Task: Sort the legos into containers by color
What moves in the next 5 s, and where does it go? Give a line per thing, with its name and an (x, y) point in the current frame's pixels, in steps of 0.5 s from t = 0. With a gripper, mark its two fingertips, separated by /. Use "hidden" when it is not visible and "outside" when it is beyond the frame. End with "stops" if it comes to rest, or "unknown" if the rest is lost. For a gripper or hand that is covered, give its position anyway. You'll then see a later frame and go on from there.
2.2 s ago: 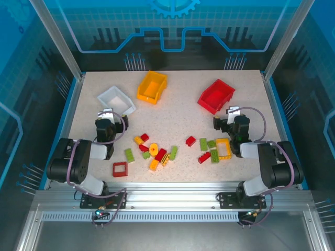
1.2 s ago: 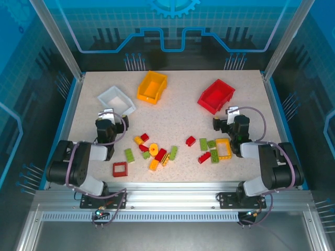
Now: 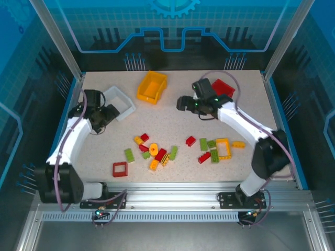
white plastic bin: (116, 103) (116, 103) (117, 102) (119, 102) (126, 102) (138, 105) (150, 108) stops
yellow plastic bin: (152, 87) (152, 87) (154, 88) (155, 89) (161, 92) (169, 101) (175, 110) stops
red plastic bin: (216, 96) (216, 96) (216, 96) (216, 96) (216, 96) (216, 96) (216, 96) (216, 96) (216, 96) (214, 101) (205, 109)
robot's left gripper: (103, 125)/(115, 115) (105, 115)/(113, 108) (106, 109)/(112, 105) (106, 106)/(111, 103) (115, 104)/(118, 103) (135, 107)/(137, 107) (136, 110)/(143, 109) (135, 103)/(151, 101) (165, 128)/(179, 132) (161, 128)/(175, 132) (157, 132)/(171, 135)
robot's right gripper: (180, 105)/(195, 108) (164, 95)/(178, 99) (156, 88)/(168, 92) (158, 88)/(165, 91) (170, 95)/(172, 95) (184, 109)/(187, 109) (183, 110)/(190, 110) (211, 94)/(224, 100) (221, 97)/(230, 103) (223, 102)/(225, 102) (214, 108)/(215, 108)

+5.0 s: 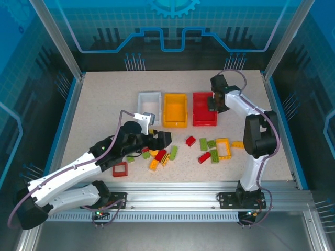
yellow lego window frame: (224, 149) (224, 149) (224, 149) (224, 149) (223, 147) (222, 144) (221, 135) (215, 113) (203, 106) (202, 110) (202, 111)
robot's left gripper: (157, 132)/(171, 135) (160, 134)/(174, 137) (179, 147)/(192, 152) (190, 150)/(203, 156) (190, 150)/(203, 156) (190, 150)/(203, 156) (189, 149)/(202, 154) (179, 119)/(195, 120) (171, 116)/(188, 116) (159, 125)/(176, 125) (124, 159)/(139, 154)
robot's right gripper: (214, 108)/(215, 108) (210, 109)/(220, 108) (230, 127)/(241, 130) (228, 148)/(234, 150) (228, 148)/(230, 148) (228, 145)/(229, 145) (229, 143)/(229, 143) (219, 108)/(219, 108) (207, 107)/(207, 107) (203, 106)/(207, 106) (185, 118)/(192, 117)

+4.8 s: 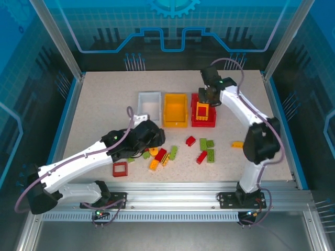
red lego window frame: (120, 169) (120, 169) hidden hidden hidden hidden (148, 105) (149, 106) (152, 109) stops
robot's left gripper: (144, 137)/(160, 134) (120, 166)/(132, 161) (123, 168)/(131, 165) (125, 167)/(129, 166) (128, 166)/(129, 165) (147, 121)/(149, 121) (152, 102)/(153, 103) (153, 105)/(155, 105) (153, 105)/(156, 105) (150, 100)/(155, 100) (156, 101)/(168, 101)
robot's right gripper: (203, 99)/(208, 100) (171, 148)/(177, 146) (165, 160)/(171, 158) (165, 160)/(171, 158) (166, 159)/(171, 157) (176, 128)/(182, 127) (175, 115)/(181, 116) (174, 117)/(180, 117) (178, 120)/(184, 121) (189, 122)/(196, 123) (205, 128)/(212, 130)

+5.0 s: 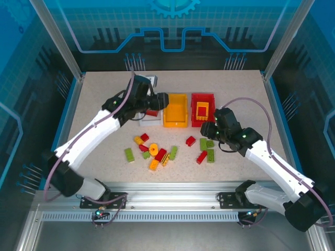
long green lego brick: (210, 155) (210, 155) (210, 155) (210, 155) (211, 155) hidden hidden (174, 111) (171, 115) stops
robot's left gripper: (155, 99)/(166, 99) (167, 133)/(178, 134) (178, 153)/(188, 155) (177, 151)/(188, 153) (177, 150)/(188, 153) (178, 150)/(189, 153) (158, 131)/(172, 131) (147, 124)/(161, 122) (148, 129)/(161, 127) (154, 133)/(166, 131) (182, 141)/(194, 147)
robot's right gripper: (204, 128)/(211, 130) (211, 135)/(221, 139) (206, 147)/(218, 149) (209, 153)/(219, 154) (207, 161)/(218, 163) (209, 158)/(214, 158) (197, 137)/(202, 137) (171, 112)/(176, 112) (170, 111)/(178, 111) (180, 112)/(188, 112) (214, 147)/(224, 149)

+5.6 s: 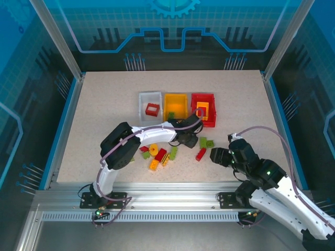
curved yellow lego brick: hidden hidden hidden hidden (238, 145) (238, 145) (238, 144) (237, 144) hidden (202, 111) (202, 111)
robot's left gripper: (187, 139)/(192, 142) (160, 115)/(165, 115) (146, 100)/(151, 100) (144, 102)/(153, 102) (161, 99)/(173, 100) (194, 142)/(205, 149) (198, 140)/(208, 147) (180, 123)/(191, 126) (172, 121)/(185, 122) (161, 129)/(173, 128) (121, 154)/(135, 148)
robot's right gripper: (213, 152)/(223, 153) (190, 144)/(199, 142) (174, 131)/(183, 129) (178, 130)/(188, 129) (227, 127)/(238, 136) (237, 137)/(242, 150) (237, 145)/(238, 150) (215, 112)/(218, 114) (201, 107)/(206, 108) (196, 105)/(205, 108) (172, 133)/(183, 128)

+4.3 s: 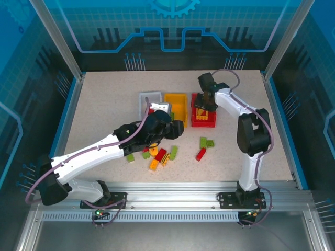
long green lego brick: (129, 155) (129, 155) (129, 155) (129, 153) hidden hidden (180, 112) stops
robot's left gripper: (168, 124)/(180, 124) (127, 147)/(140, 142) (124, 157)/(135, 152) (131, 149)/(137, 147) (171, 109)/(177, 109) (171, 110)/(179, 110) (170, 107)/(178, 107) (154, 129)/(164, 128) (146, 139)/(155, 137) (135, 143)/(145, 140) (135, 143)/(144, 140)
robot's right gripper: (197, 106)/(206, 108) (184, 109)/(196, 109) (169, 156)/(179, 150) (171, 150)/(181, 145) (192, 122)/(204, 122) (193, 120)/(204, 121) (196, 125)/(207, 126) (196, 138)/(207, 139) (196, 143)/(207, 146) (169, 155)/(181, 156) (161, 161)/(170, 164)

